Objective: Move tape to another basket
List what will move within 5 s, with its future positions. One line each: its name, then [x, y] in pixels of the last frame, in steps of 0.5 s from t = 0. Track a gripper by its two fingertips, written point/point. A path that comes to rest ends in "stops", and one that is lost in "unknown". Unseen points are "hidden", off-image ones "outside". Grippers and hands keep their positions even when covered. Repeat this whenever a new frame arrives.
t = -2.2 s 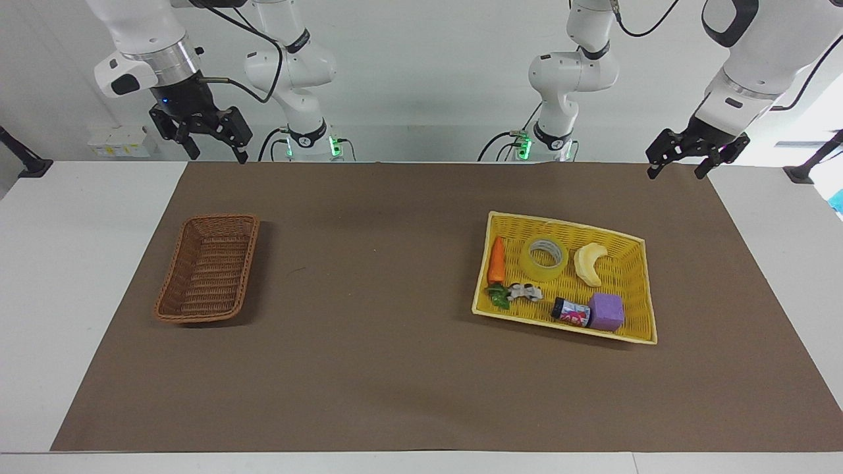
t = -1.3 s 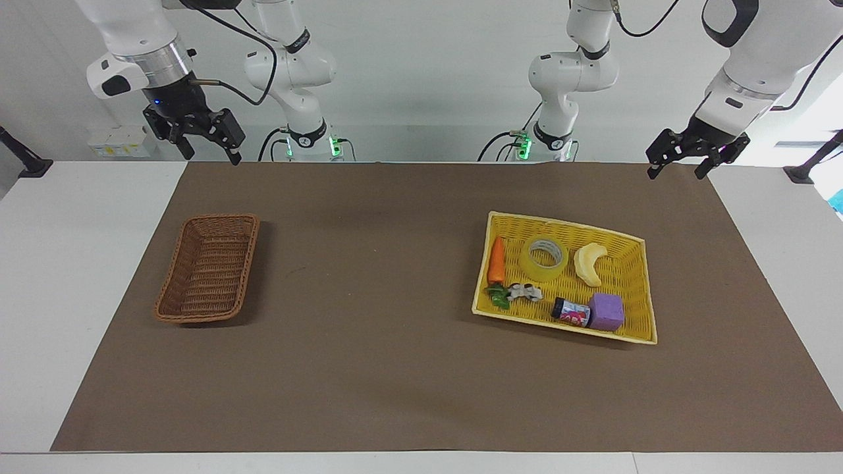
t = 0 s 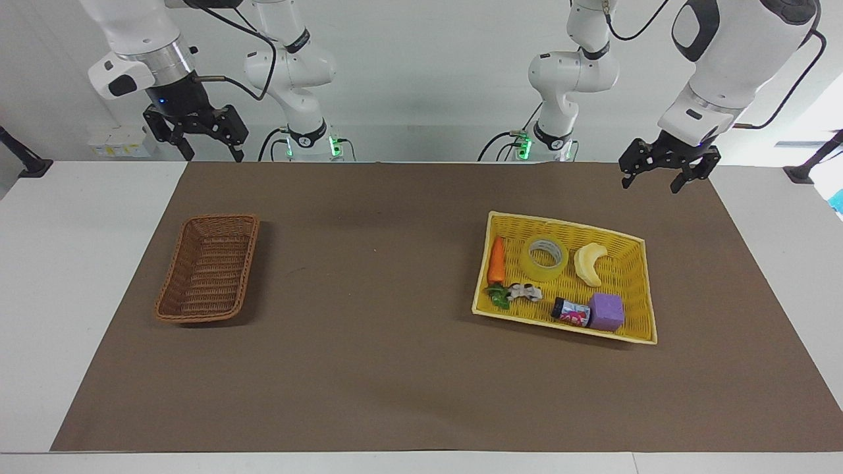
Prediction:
robot's left gripper: [627, 186]/[672, 190] [603, 204]/[646, 211] [562, 233]/[599, 241] [545, 252]/[580, 261] [548, 257]/[583, 265] [544, 256]/[578, 265] [542, 255]/[576, 264] [541, 261]/[577, 270] [543, 263]/[561, 268] [550, 262]/[559, 264] [574, 246]/[583, 248]

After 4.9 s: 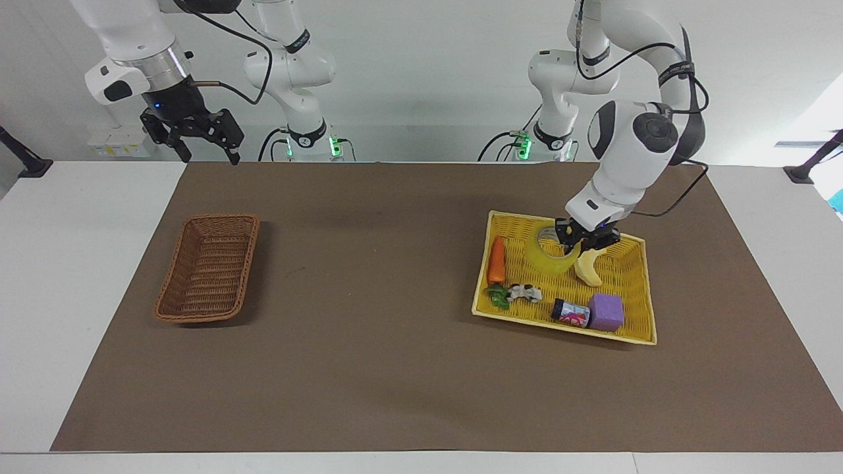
yellow tape roll: [552, 250] [556, 224] [515, 221] [442, 201] [405, 186] [397, 181] [394, 173] [393, 169] [356, 168] [289, 171] [232, 186]
robot's left gripper: [568, 253]/[577, 255] [572, 227]/[581, 227] [503, 220]/[511, 220] [442, 201]/[451, 202] [416, 190]/[425, 192] [407, 182]/[415, 185] [403, 171]/[430, 183] [422, 172]/[457, 188] [488, 205]/[526, 210] [571, 224]/[613, 226] [658, 215]/[702, 221]
robot's right gripper: [190, 159]/[236, 161] [247, 158]/[293, 152] [332, 166]/[373, 152] [376, 165]/[412, 155] [374, 170]/[408, 161] [382, 171]/[397, 167] [386, 171]/[391, 170] [385, 172]/[385, 172] [351, 171]/[351, 171] [277, 176]/[277, 176] [214, 195]/[214, 195]

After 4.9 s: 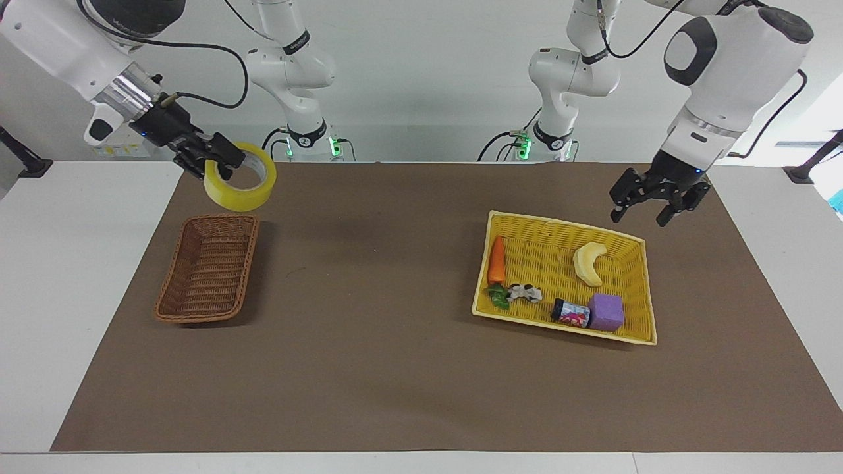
yellow tape roll: [240, 178] [205, 217] [194, 242] [213, 256] [213, 261] [211, 263] [205, 267] stops
robot's left gripper: [641, 216]/[685, 221] [712, 210]/[757, 215] [712, 212]/[758, 213] [698, 215]/[743, 215] [696, 214]/[741, 213] [680, 216]/[724, 214] [676, 215]/[720, 213] [675, 205]/[719, 203] [677, 191]/[721, 190] [672, 182]/[716, 180] [670, 179]/[715, 178]
robot's right gripper: [217, 189]/[217, 189] [197, 226]/[197, 226] [207, 254]/[207, 254] [211, 259]/[211, 259] [210, 260]/[216, 259] [193, 263]/[213, 259] [150, 281]/[178, 276] [138, 279]/[181, 277] [178, 247]/[220, 250] [223, 218]/[265, 223] [191, 164]/[233, 169]

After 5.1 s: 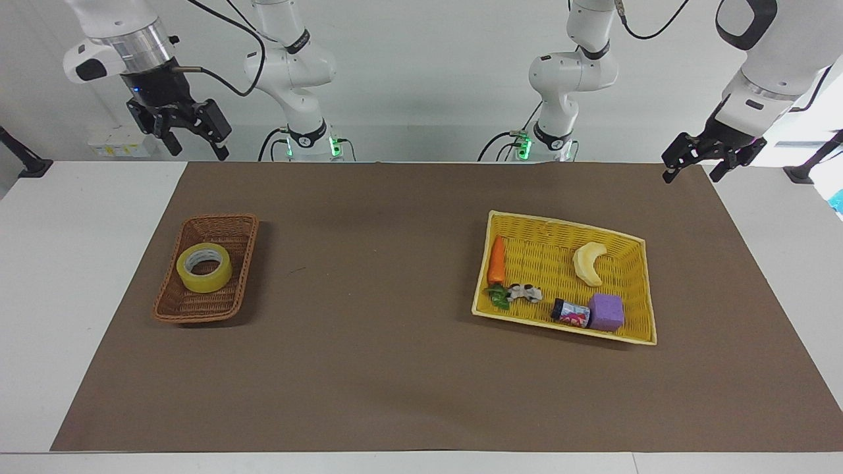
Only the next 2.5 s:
robot's right gripper: [181, 153]/[225, 158] [178, 143]/[221, 147] [168, 148]/[216, 152] stops

